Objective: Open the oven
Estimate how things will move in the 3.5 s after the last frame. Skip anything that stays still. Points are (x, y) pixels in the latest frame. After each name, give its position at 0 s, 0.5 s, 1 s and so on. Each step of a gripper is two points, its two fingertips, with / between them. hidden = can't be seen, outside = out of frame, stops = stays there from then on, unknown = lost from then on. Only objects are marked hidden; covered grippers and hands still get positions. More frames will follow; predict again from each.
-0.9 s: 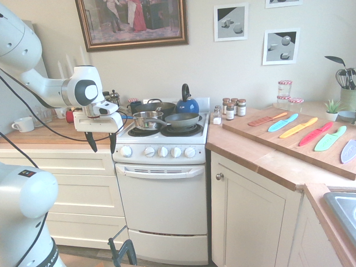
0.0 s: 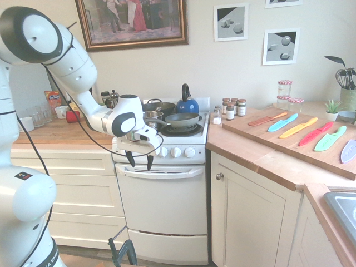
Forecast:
robot gripper: (133, 166)/(149, 170) (149, 171)/(164, 173) (145, 171)/(160, 173) (139, 166)/(154, 169) (138, 187)/(152, 190) (141, 168)/(155, 171) (144, 173)/(159, 175) (144, 185)/(162, 187)

